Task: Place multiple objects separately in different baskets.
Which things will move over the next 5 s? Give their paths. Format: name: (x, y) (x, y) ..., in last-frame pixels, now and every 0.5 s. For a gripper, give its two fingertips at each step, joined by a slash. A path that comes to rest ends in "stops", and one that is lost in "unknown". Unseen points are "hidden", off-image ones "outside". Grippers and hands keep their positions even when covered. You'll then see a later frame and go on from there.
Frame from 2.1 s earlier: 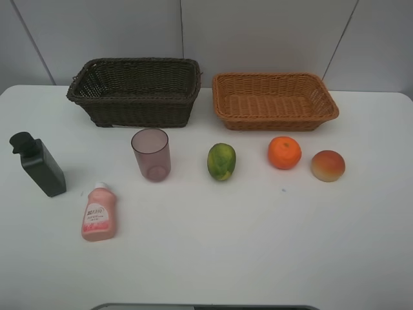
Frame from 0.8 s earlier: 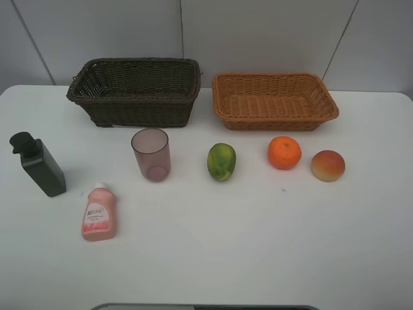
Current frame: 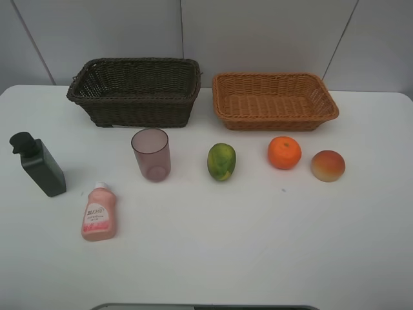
right gripper: outside outside outside (360, 139)/(412, 146) (333, 144)/(383, 149) (320, 152)/(367, 157) (314, 160)/(359, 165) (307, 168)/(350, 173) (309, 170)/(347, 174) (310, 172)/(345, 174) (311, 172)/(344, 175)

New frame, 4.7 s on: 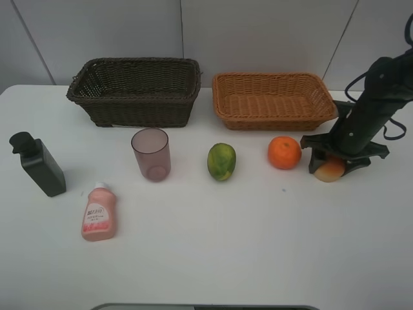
red-yellow peach: (329, 166) (330, 166) (334, 159) (335, 121) (299, 79) (289, 90) (283, 99) stops
right gripper: (311, 172)/(344, 174) (312, 172)/(345, 175) (316, 166)/(350, 167) (316, 130)/(352, 128) (283, 87)/(314, 85) (275, 95)/(302, 94) (270, 103)/(297, 103) (268, 84)/(306, 85) (270, 104)/(312, 105) (270, 130)/(314, 130) (267, 140)/(309, 142)

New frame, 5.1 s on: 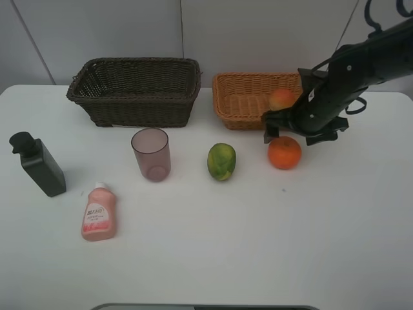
orange: (285, 152) (285, 152) (285, 153) (286, 153) (286, 153) (301, 150) (303, 112) (274, 98) (255, 95) (250, 102) (247, 106)
right gripper: (266, 143)/(308, 145) (262, 152)/(303, 154) (265, 155)/(303, 156) (266, 156)/(303, 156) (266, 156)/(303, 156) (280, 158)/(319, 151) (280, 120)/(322, 111) (254, 104)/(291, 98) (238, 97)/(272, 93) (234, 96)/(270, 94) (227, 103)/(266, 101)

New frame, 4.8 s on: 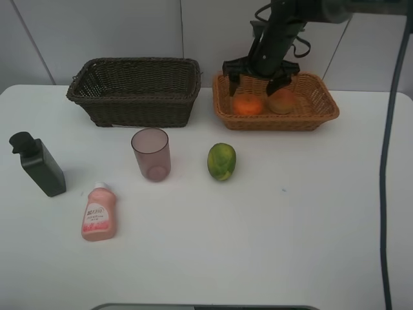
green mango: (221, 161) (221, 161) (221, 161) (221, 161) (221, 161) (221, 161) (222, 161) (224, 161) (226, 161) (240, 141) (276, 117)
right gripper: (232, 96)/(268, 95) (222, 111)/(264, 108) (212, 127)/(259, 121) (195, 150)/(242, 148) (196, 147)/(241, 151) (200, 157)/(244, 160) (203, 165)/(245, 167) (206, 164)/(244, 166) (209, 164)/(242, 165) (221, 147)/(255, 142) (257, 122)/(293, 114)

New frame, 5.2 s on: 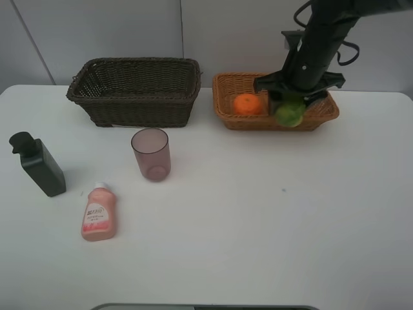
green mango: (290, 110) (296, 99) (301, 88) (304, 105) stops
right gripper: (272, 115)/(307, 107) (278, 102)/(310, 98) (285, 90)/(314, 89) (281, 94)/(314, 93) (279, 93)/(319, 92) (264, 102)/(309, 100) (295, 109)/(349, 110) outside outside outside outside

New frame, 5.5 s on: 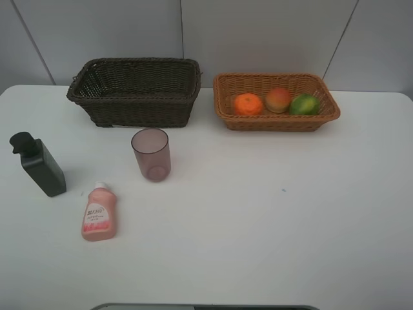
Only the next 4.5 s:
left gripper: outside outside outside outside outside outside outside (30, 121)/(0, 132) (49, 139)/(4, 152) (63, 149)/(12, 163)

